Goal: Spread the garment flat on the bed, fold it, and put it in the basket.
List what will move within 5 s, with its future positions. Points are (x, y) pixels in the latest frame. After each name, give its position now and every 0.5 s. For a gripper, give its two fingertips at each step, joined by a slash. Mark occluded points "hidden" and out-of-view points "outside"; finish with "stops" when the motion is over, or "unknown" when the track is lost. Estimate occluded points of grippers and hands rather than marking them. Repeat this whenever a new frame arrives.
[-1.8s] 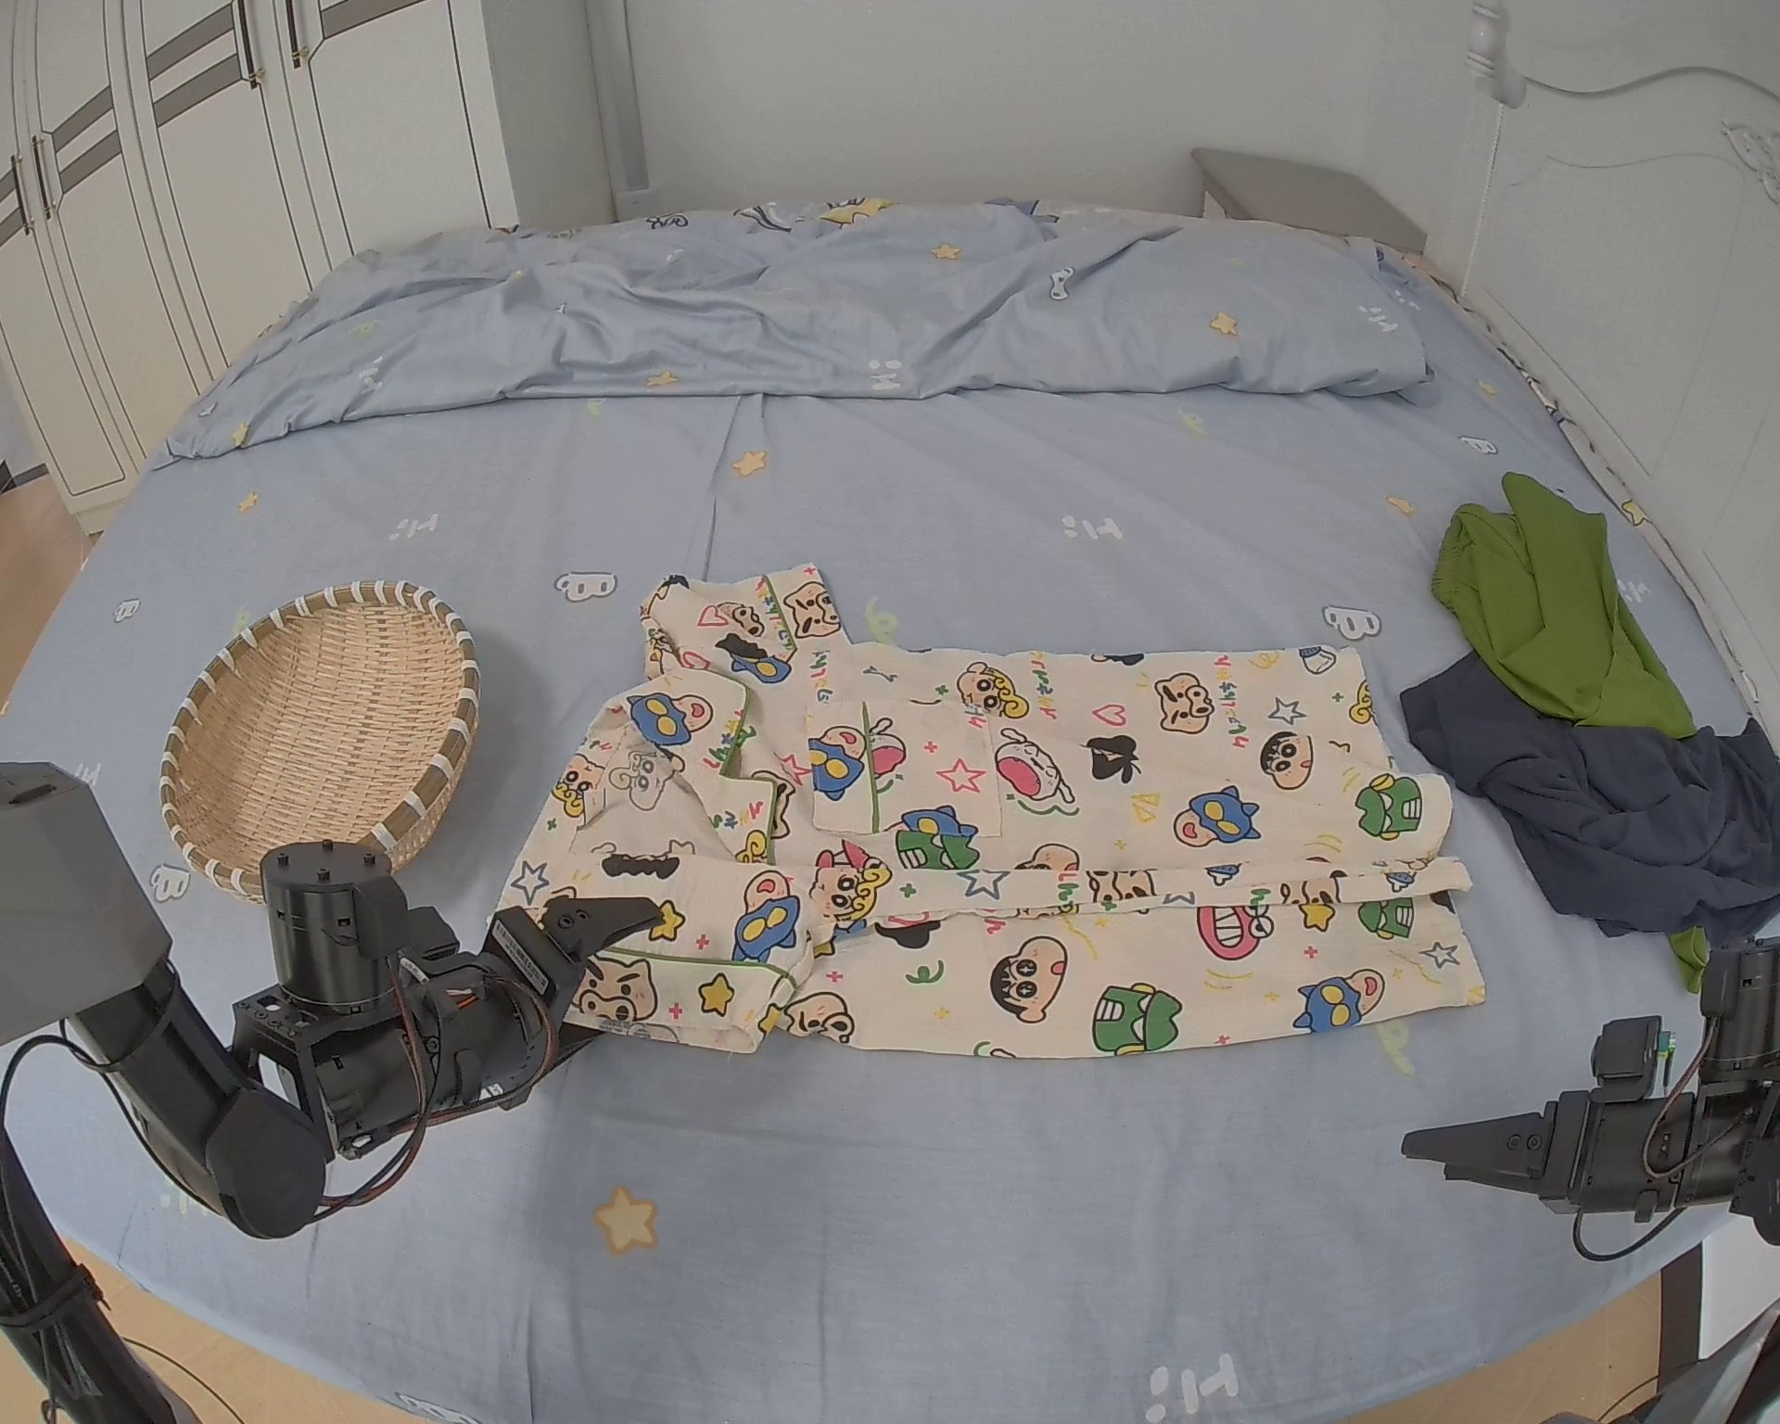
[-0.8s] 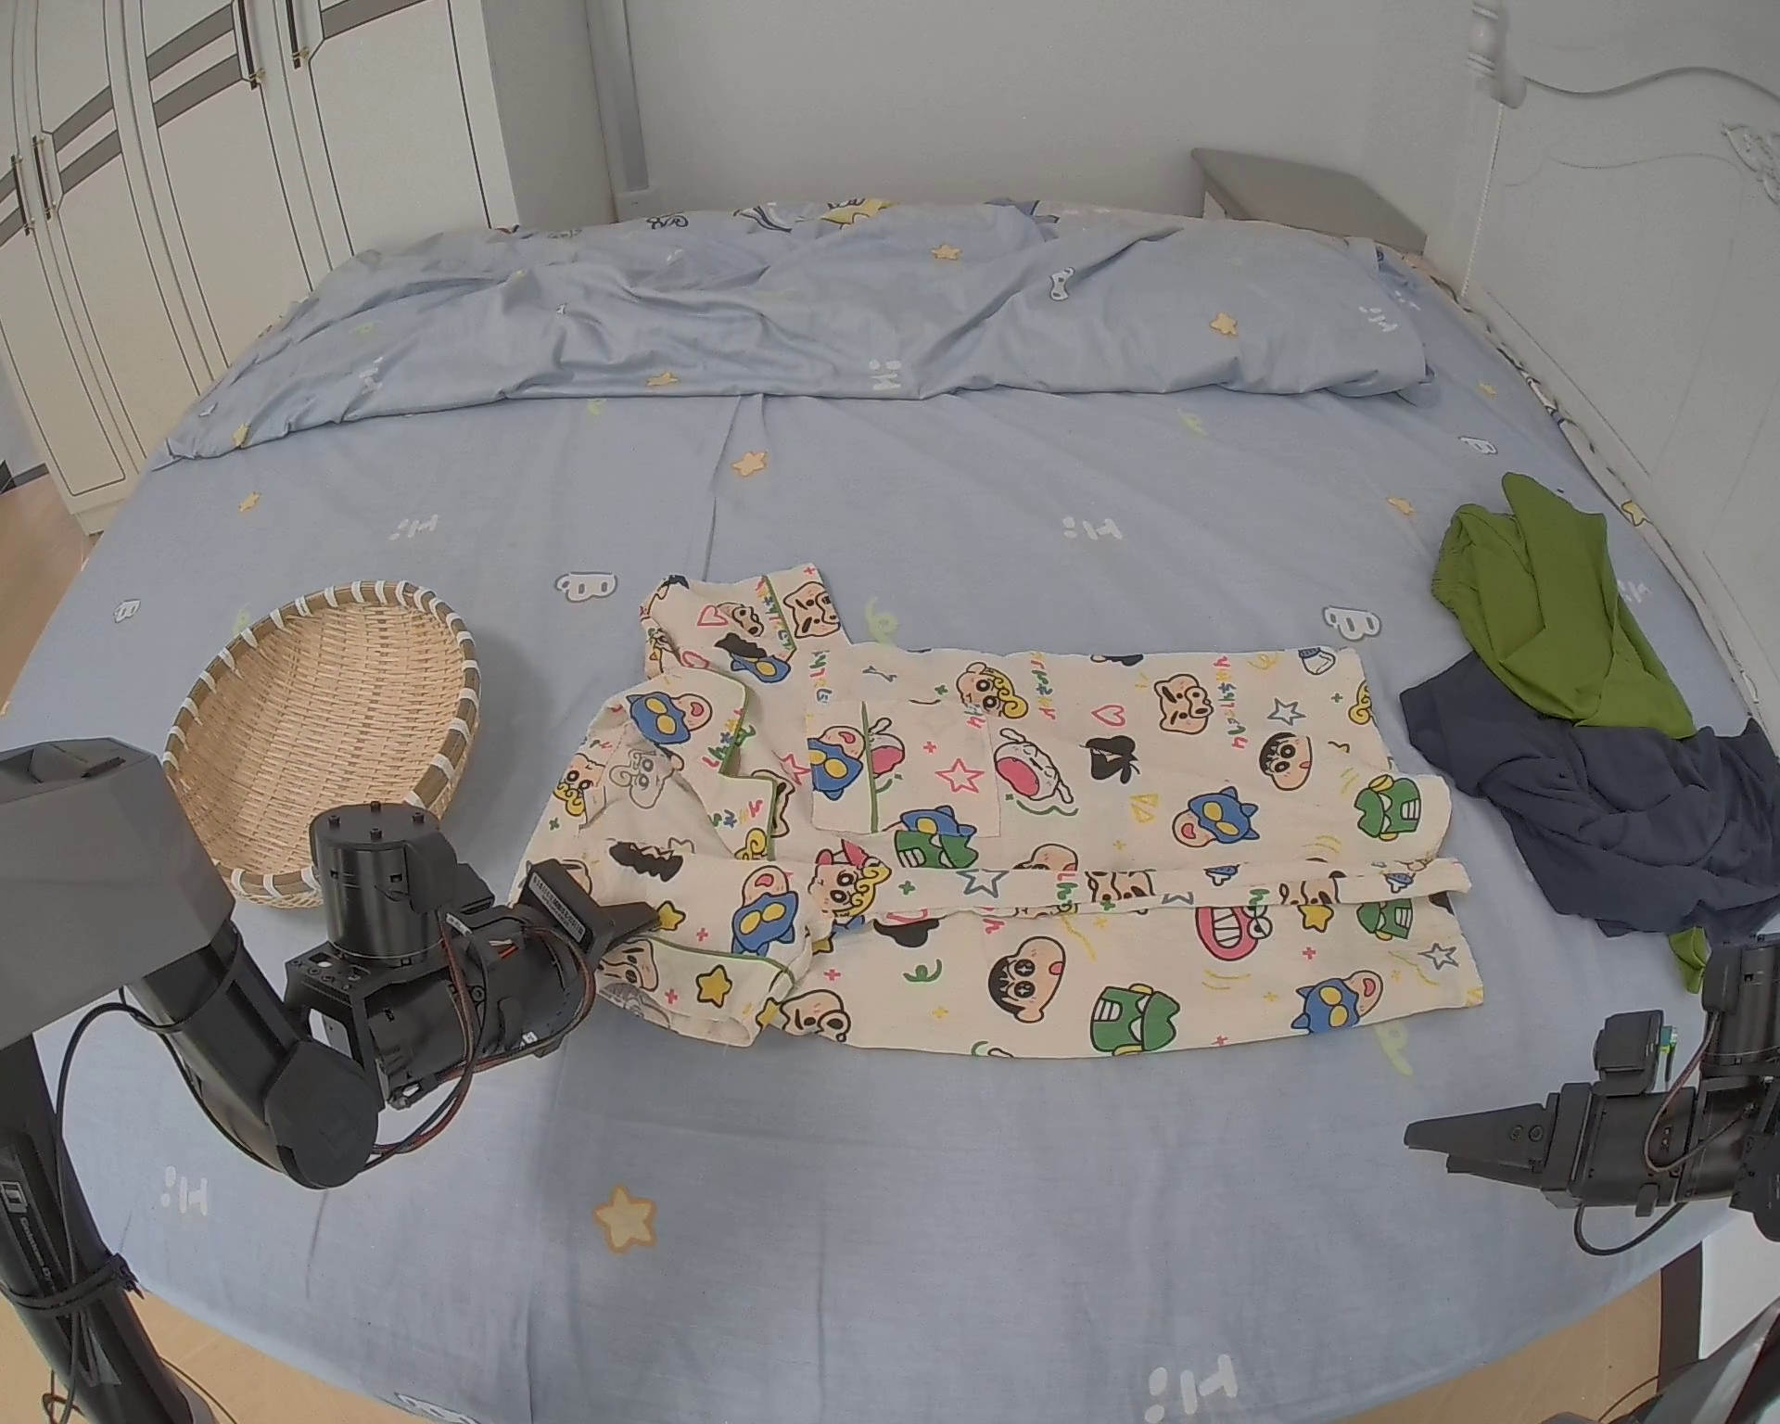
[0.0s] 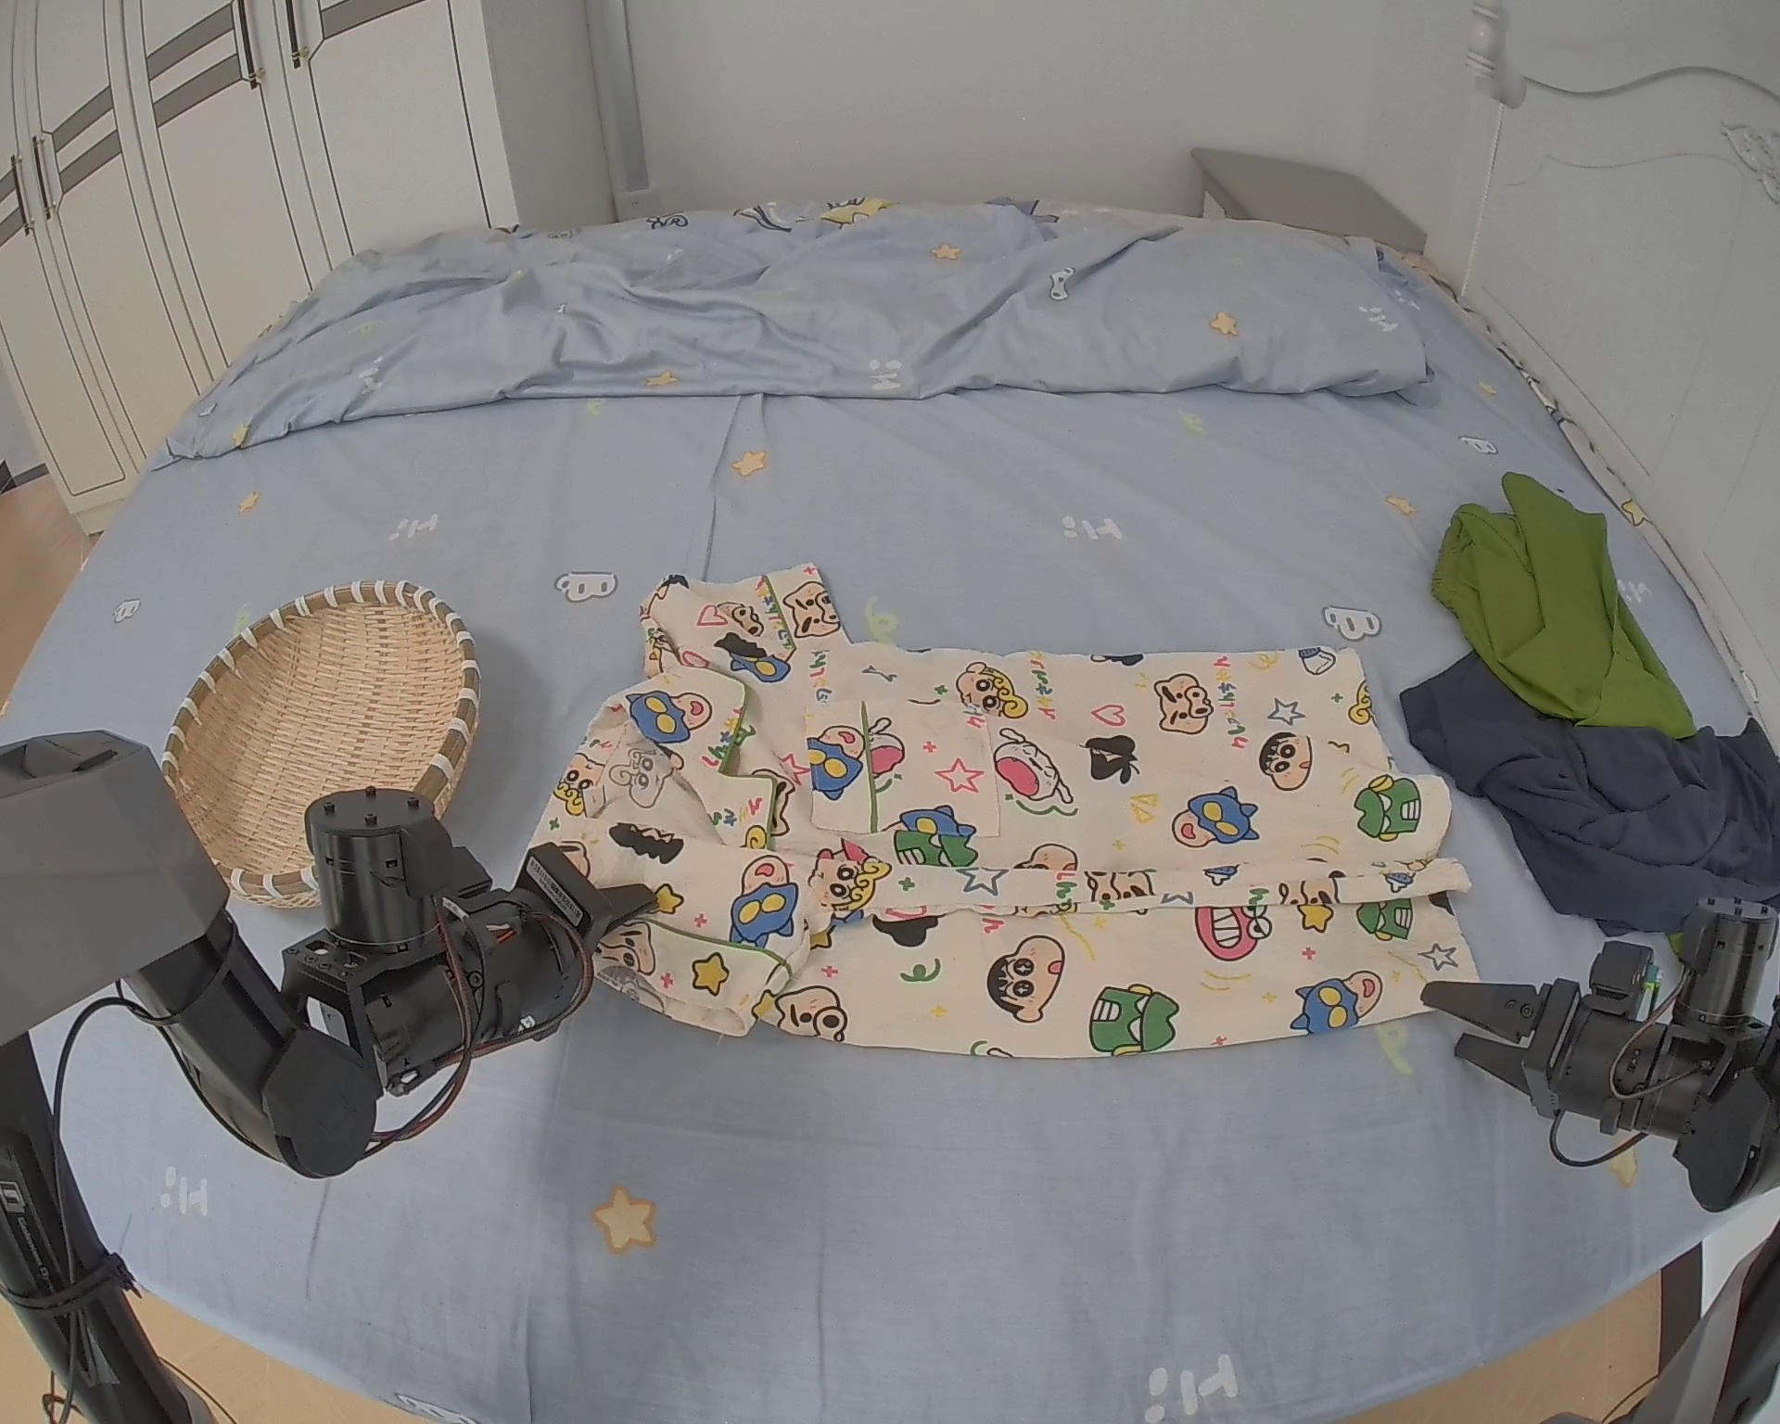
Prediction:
cream cartoon-print pajama shirt: (985, 840) (985, 840) (985, 840) (985, 840) (984, 843) (979, 869) (966, 944) (971, 1060) stops
robot's left gripper: (634, 891)/(639, 881) (631, 885)/(636, 875) (629, 881)/(634, 871) (628, 879)/(633, 869) (626, 899)/(632, 890) (559, 959)/(564, 949) (535, 1069)/(541, 1060) (575, 1248)/(583, 1242) (586, 1260)/(600, 1252) (533, 1309)/(638, 1259) (420, 1274)/(517, 1213)
robot's right gripper: (1418, 997)/(1450, 1048) (1404, 964)/(1433, 1025) (1399, 938)/(1426, 1006) (1414, 937)/(1432, 988) (1423, 963)/(1425, 968) (1448, 997)/(1449, 1002) (1457, 1117)/(1460, 1122) (1501, 1163)/(1503, 1167) (1489, 1160)/(1502, 1182) (1466, 1159)/(1508, 1215) (1460, 1260)/(1504, 1287)

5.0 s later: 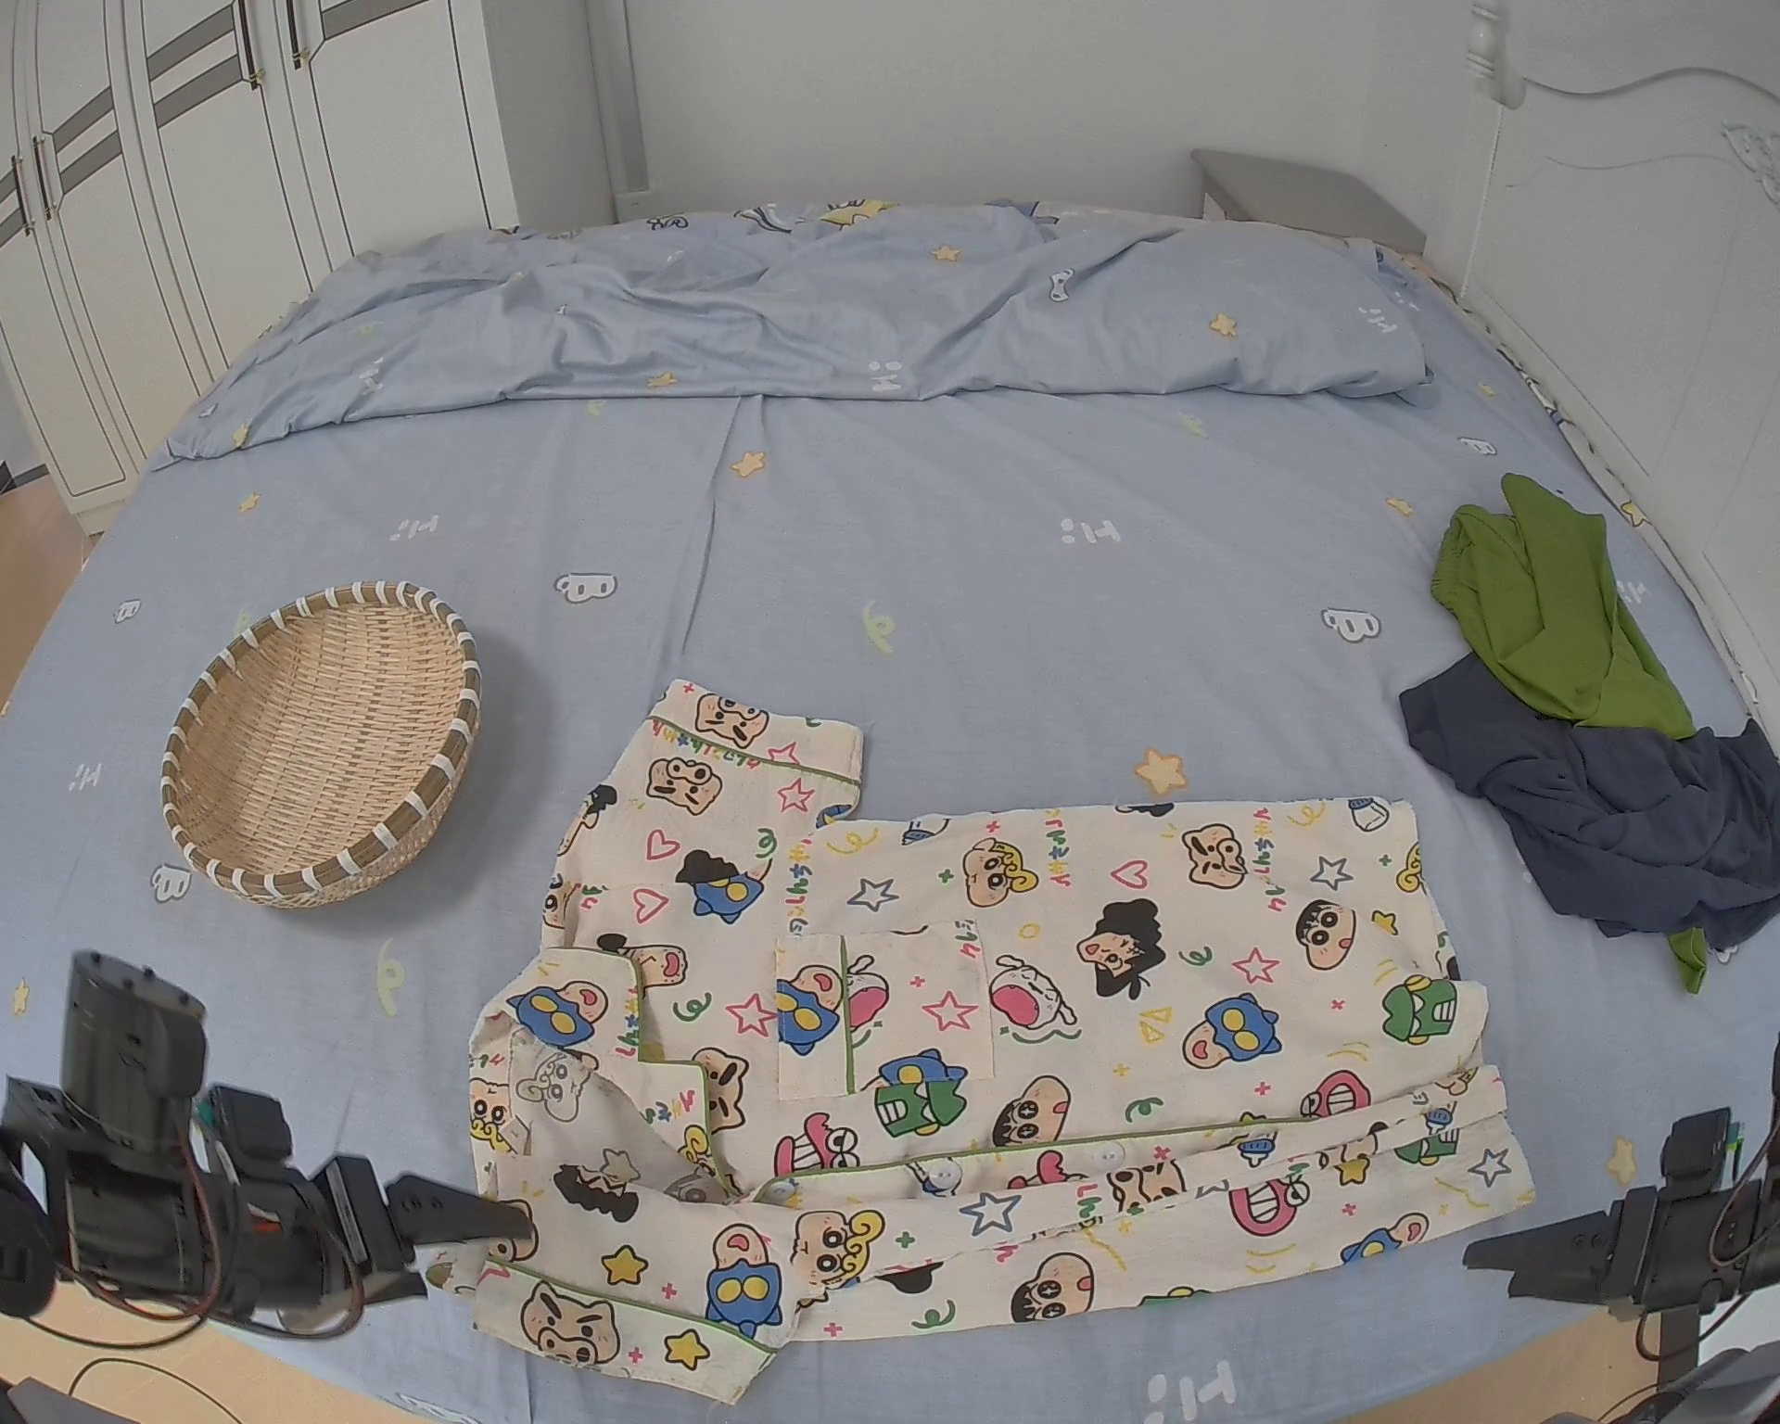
robot's left gripper: (420, 1274)/(517, 1213) (447, 1124)/(546, 1044) (570, 1207)/(685, 1148) (570, 1238)/(692, 1188) (600, 1242)/(722, 1195) (583, 1164)/(696, 1107) (777, 1159)/(949, 1203) (921, 1251)/(1092, 1332) (912, 1266)/(1070, 1331) (924, 1190)/(1085, 1225) (911, 1109)/(1070, 1123)
robot's right gripper: (1460, 1260)/(1504, 1287) (1479, 1180)/(1513, 1198) (1456, 1245)/(1493, 1261) (1452, 1262)/(1490, 1275) (1451, 1265)/(1488, 1278) (1451, 1258)/(1486, 1270) (1454, 1103)/(1477, 1125) (1442, 950)/(1470, 983) (1419, 979)/(1451, 1010) (1355, 1077)/(1404, 1078) (1313, 1161)/(1371, 1141)

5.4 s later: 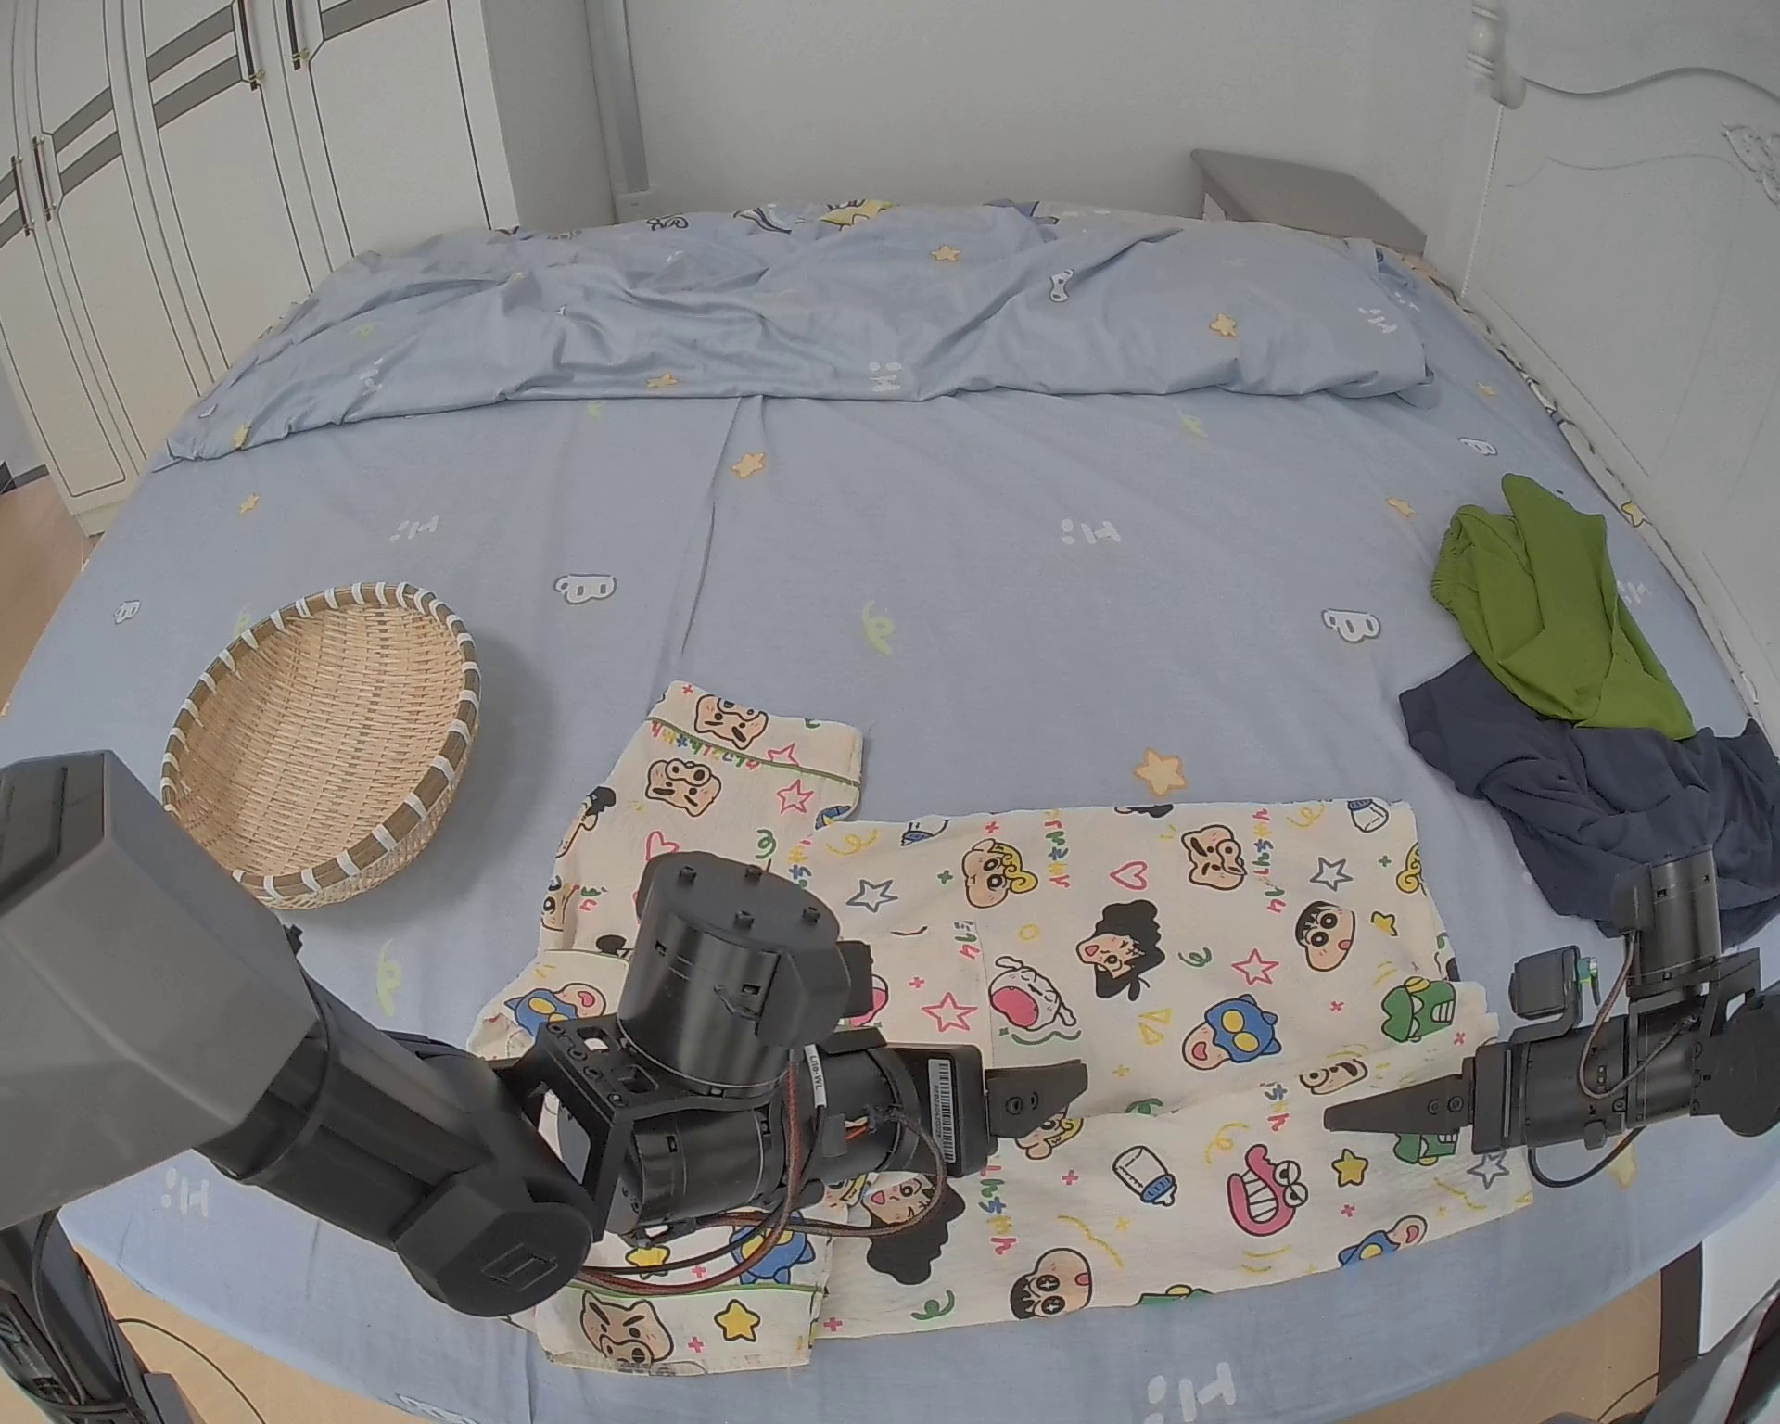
cream cartoon-print pajama shirt: (971, 1065) (971, 1065) (971, 1088) (972, 1127) (973, 1166) stops
robot's left gripper: (913, 1052)/(1071, 1057) (873, 960)/(1031, 938) (816, 849)/(969, 794) (793, 842)/(946, 790) (749, 908)/(882, 851) (606, 756)/(700, 679) (616, 820)/(713, 761) (542, 858)/(634, 815) (550, 892)/(643, 857) (582, 895)/(666, 865) (613, 888)/(618, 886)
robot's right gripper: (1320, 1122)/(1378, 1114) (1332, 1101)/(1389, 1099) (1334, 1095)/(1390, 1096) (1336, 1088)/(1391, 1091) (1367, 1037)/(1415, 1042) (1391, 872)/(1439, 890) (1392, 878)/(1441, 897) (1395, 876)/(1444, 895) (1396, 874)/(1444, 892) (1409, 857)/(1457, 879) (1422, 844)/(1474, 868)

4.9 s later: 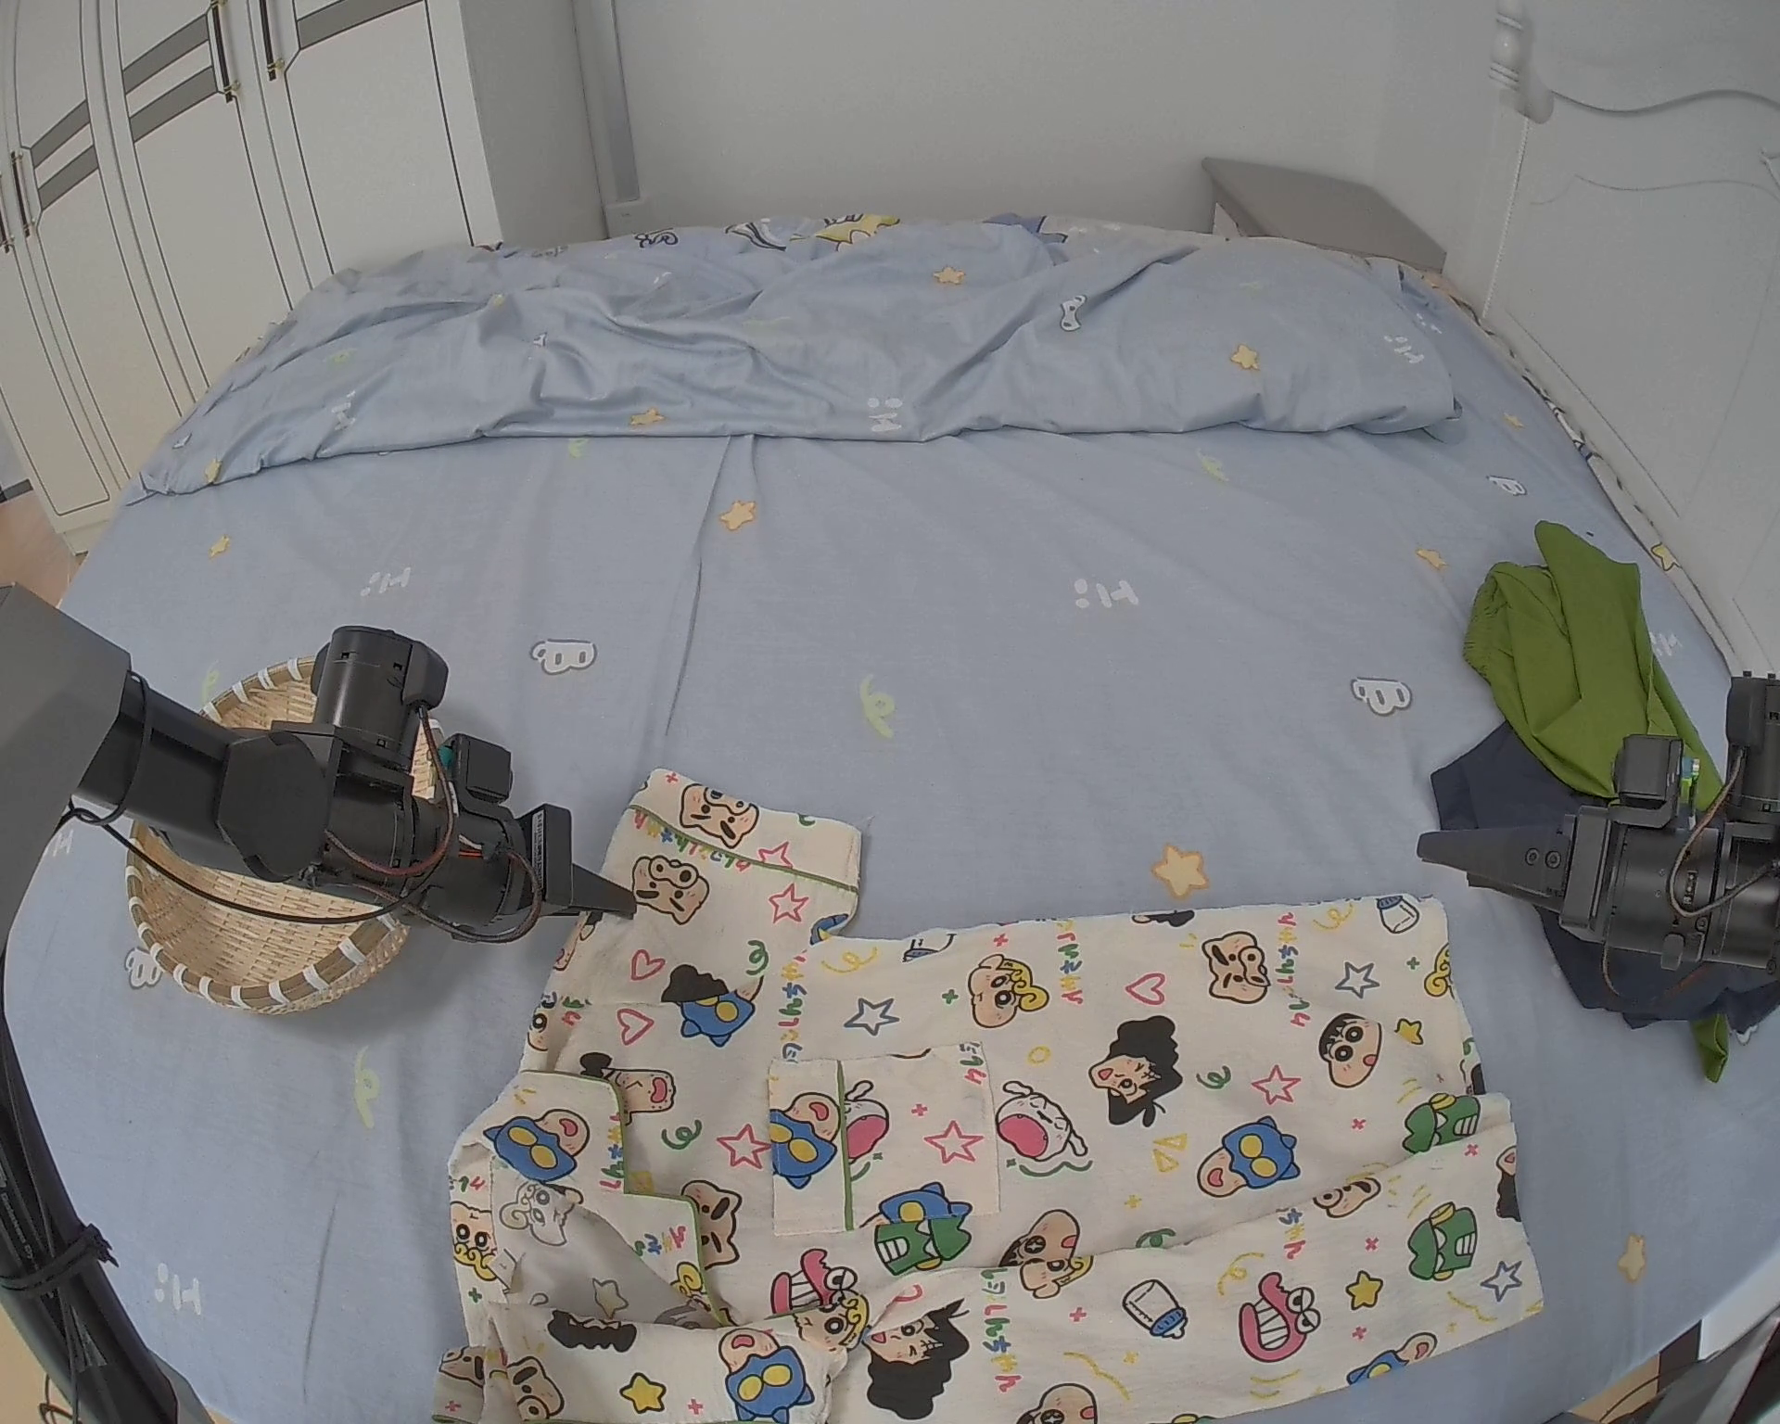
cream cartoon-print pajama shirt: (973, 1174) (968, 1171) (965, 1171) (965, 1171) (965, 1171) (966, 1177) (971, 1210) (973, 1252) (975, 1274) stops
robot's left gripper: (618, 890)/(624, 888) (571, 878)/(576, 876) (559, 881)/(564, 879) (561, 881)/(566, 879) (562, 881)/(567, 879) (562, 882)/(567, 880) (556, 968)/(560, 965) (527, 1108)/(530, 1106) (519, 1211)/(522, 1210) (515, 1249)/(522, 1248) (472, 1271)/(541, 1266)
robot's right gripper: (1414, 852)/(1462, 874) (1403, 853)/(1466, 870) (1352, 863)/(1421, 877) (1334, 877)/(1401, 897) (1360, 899)/(1364, 900) (1371, 891)/(1375, 894) (1432, 956)/(1435, 957) (1466, 1065)/(1469, 1066) (1467, 1094)/(1470, 1095) (1453, 1105)/(1470, 1108) (1442, 1080)/(1483, 1096)

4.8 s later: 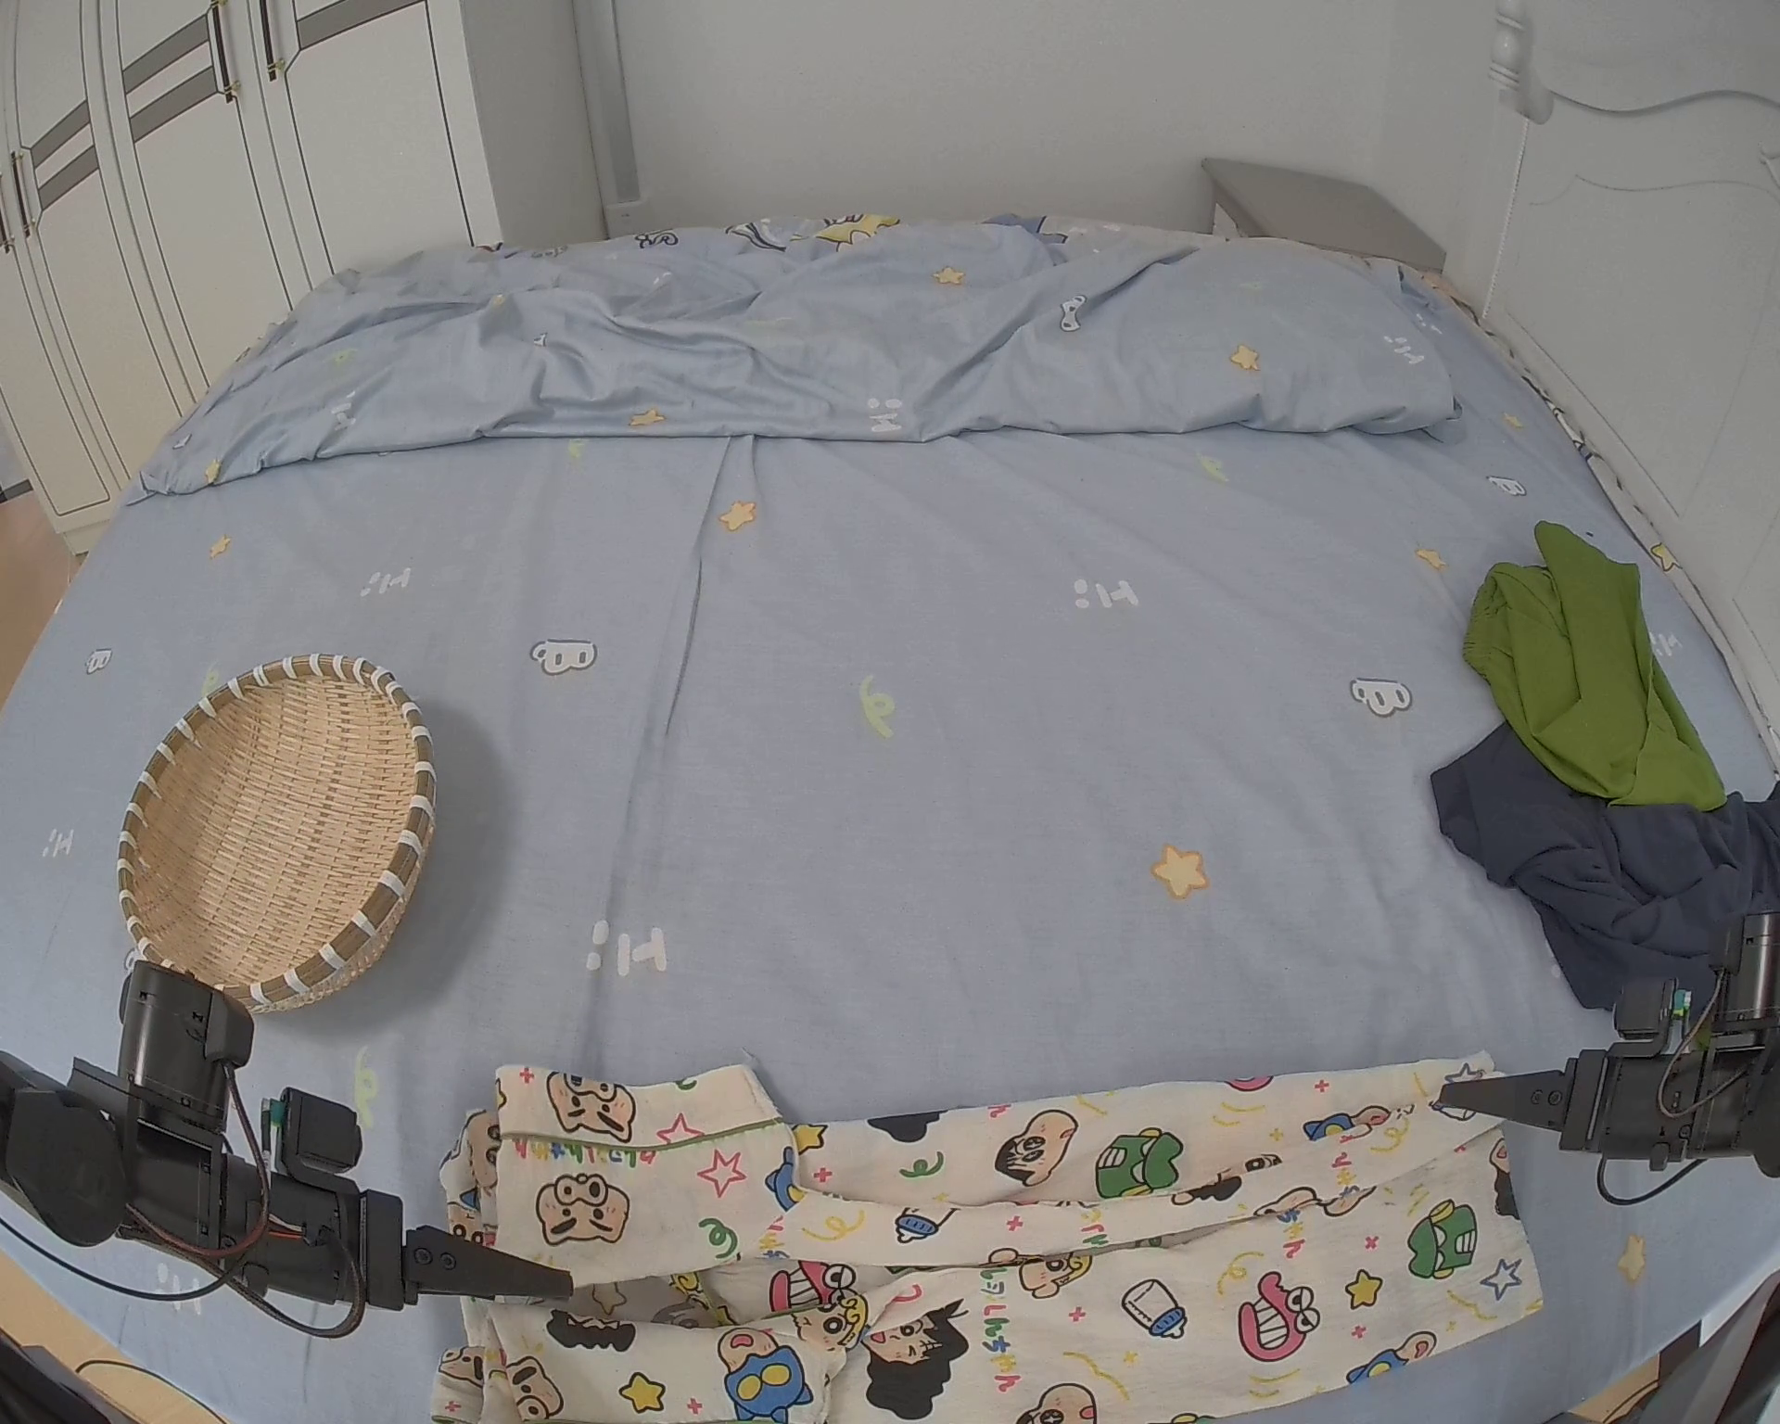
robot's left gripper: (488, 1272)/(556, 1270) (425, 1233)/(490, 1220) (531, 1083)/(602, 1086) (675, 1134)/(789, 1150) (644, 1256)/(759, 1286) (634, 1269)/(748, 1302) (631, 1270)/(748, 1301) (608, 1195)/(722, 1221) (575, 1130)/(682, 1148) (562, 1099)/(664, 1106) (568, 1106)/(665, 1115)
robot's right gripper: (1436, 1098)/(1479, 1108) (1471, 1019)/(1504, 1050) (1471, 979)/(1498, 1001) (1369, 1063)/(1419, 1057) (1356, 1145)/(1408, 1135) (1385, 1212)/(1437, 1200) (1433, 1188)/(1486, 1185) (1447, 1170)/(1500, 1172) (1424, 1164)/(1470, 1174) (1377, 1209)/(1423, 1211) (1396, 1193)/(1433, 1207)

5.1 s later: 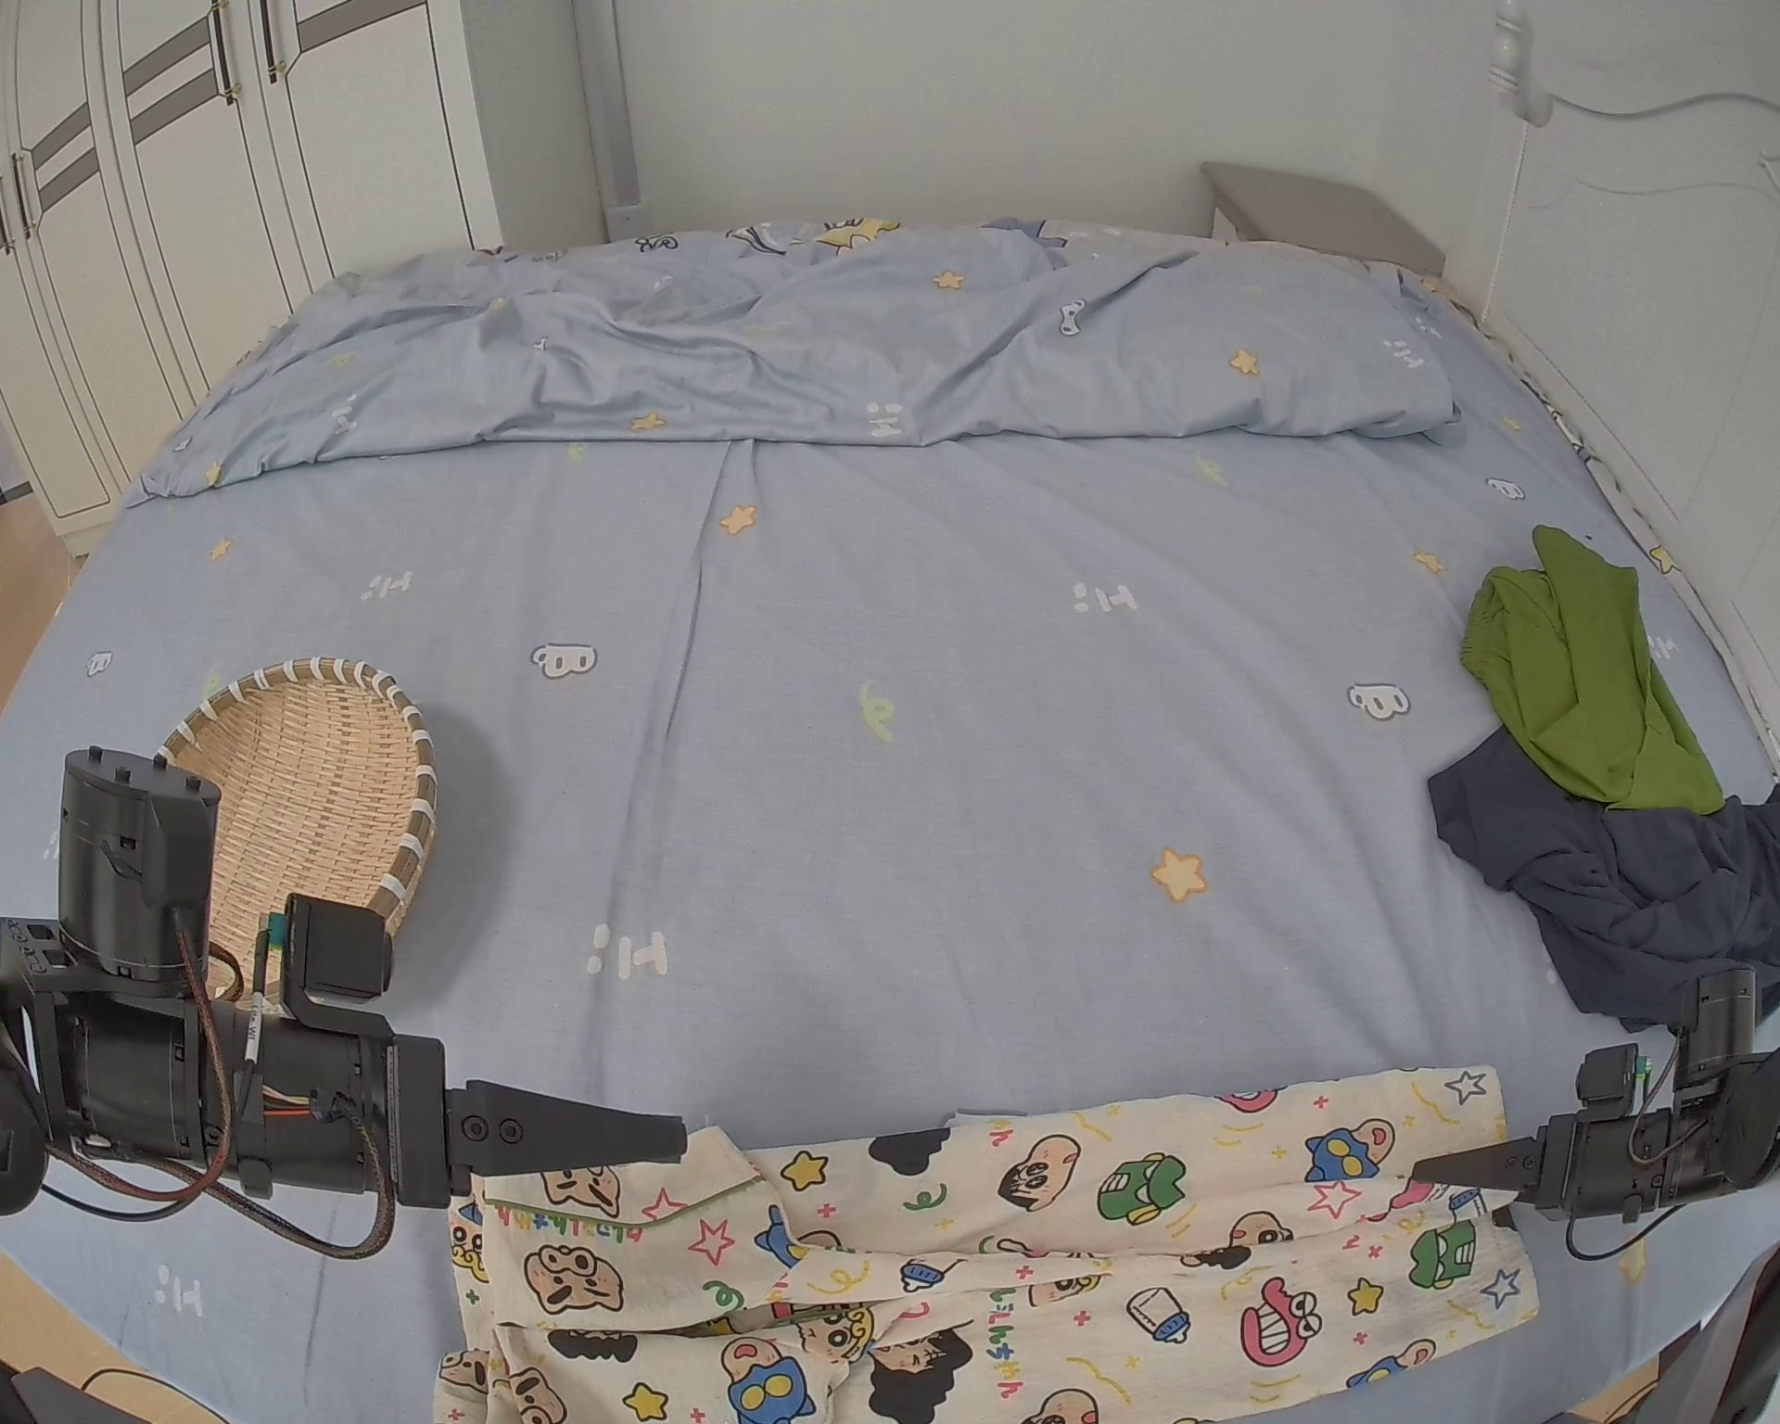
cream cartoon-print pajama shirt: (985, 1293) (987, 1293) (990, 1290) (996, 1271) (996, 1238) (999, 1241) (964, 1248) (872, 1261) (813, 1279) (787, 1291) (779, 1290)
robot's left gripper: (571, 1109)/(666, 1119) (572, 1112)/(667, 1122) (578, 1100)/(673, 1102) (581, 1079)/(675, 1062) (582, 1073)/(677, 1056) (561, 1045)/(653, 1017) (555, 1035)/(647, 1003) (511, 974)/(593, 926) (442, 899)/(508, 830) (425, 880)/(482, 811) (425, 881)/(482, 812)
robot's right gripper: (1402, 1191)/(1434, 1204) (1422, 1191)/(1425, 1193) (1433, 1174)/(1436, 1176) (1416, 1119)/(1420, 1120) (1407, 1128)/(1411, 1128) (1387, 1137)/(1393, 1136) (1286, 1140)/(1294, 1140) (916, 1127)/(932, 1128) (620, 1265)/(641, 1265) (487, 1234)/(567, 1240) (377, 1203)/(593, 1226)

